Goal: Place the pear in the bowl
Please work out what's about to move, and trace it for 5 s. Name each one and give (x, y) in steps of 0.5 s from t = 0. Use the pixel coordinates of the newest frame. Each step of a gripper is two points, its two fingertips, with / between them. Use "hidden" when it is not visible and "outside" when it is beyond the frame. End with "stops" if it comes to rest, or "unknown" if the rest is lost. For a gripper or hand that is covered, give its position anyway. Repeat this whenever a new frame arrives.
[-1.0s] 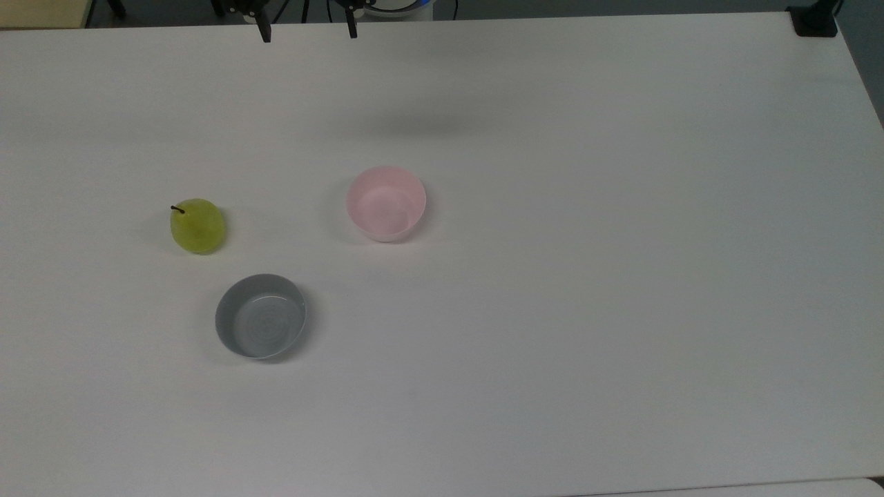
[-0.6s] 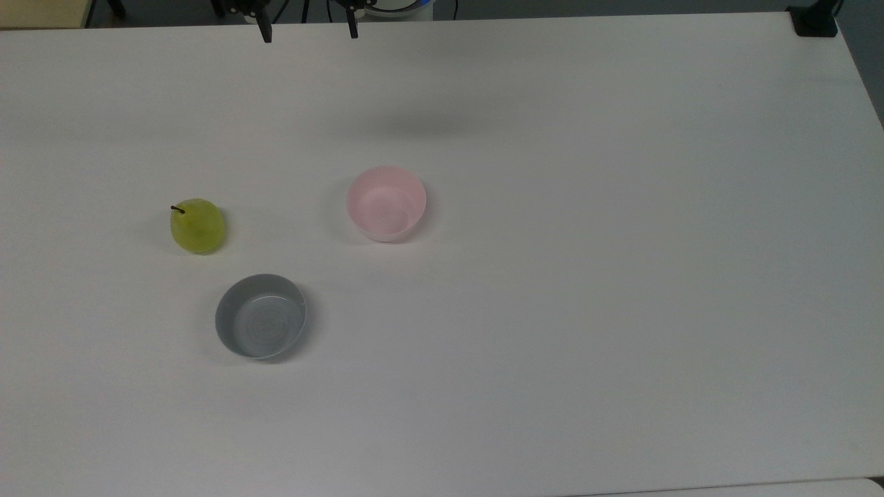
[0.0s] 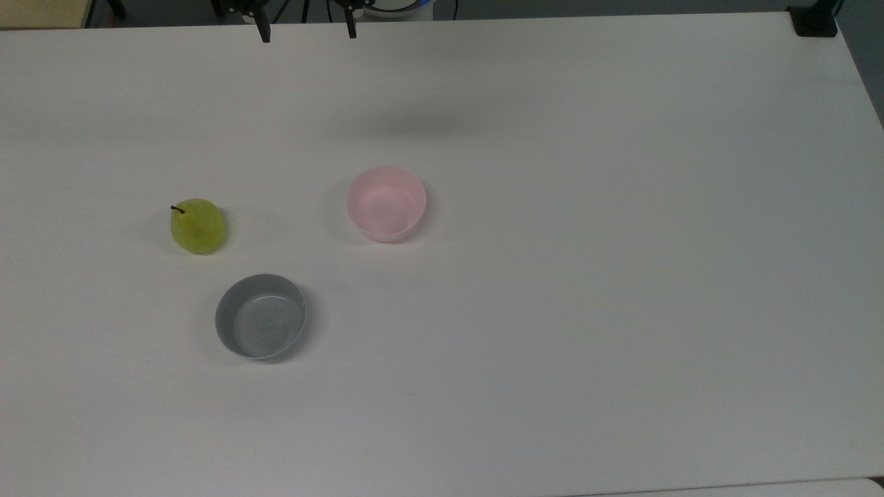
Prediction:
green pear: (197, 226) (197, 226) (197, 226) (197, 226) (197, 226) (197, 226) (195, 228) (190, 218) (189, 172) (212, 101) (274, 52)
gripper: (272, 36)/(351, 33) (239, 39)/(317, 24) (147, 56)/(227, 40) (112, 127)/(189, 114) (139, 181)/(207, 168) (144, 211)/(210, 198) (162, 223)/(208, 214) (164, 222)/(205, 213) (159, 167)/(203, 157) (182, 91)/(229, 82) (234, 25)/(284, 16)

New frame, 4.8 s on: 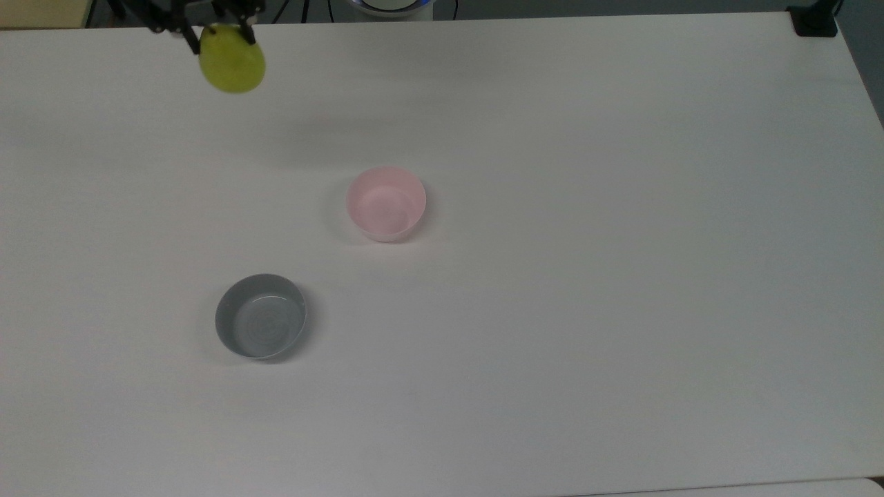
green pear: (231, 58) (325, 46) (397, 129) (401, 187) (392, 202) (383, 204) stops
gripper: (202, 46)/(251, 37) (297, 30)/(345, 20) (376, 121)/(417, 110) (379, 181)/(418, 170) (370, 197)/(407, 187) (350, 201)/(399, 189) (327, 168)/(391, 156) (304, 70)/(378, 71) outside (242, 15)/(323, 15) (245, 29)/(325, 29)

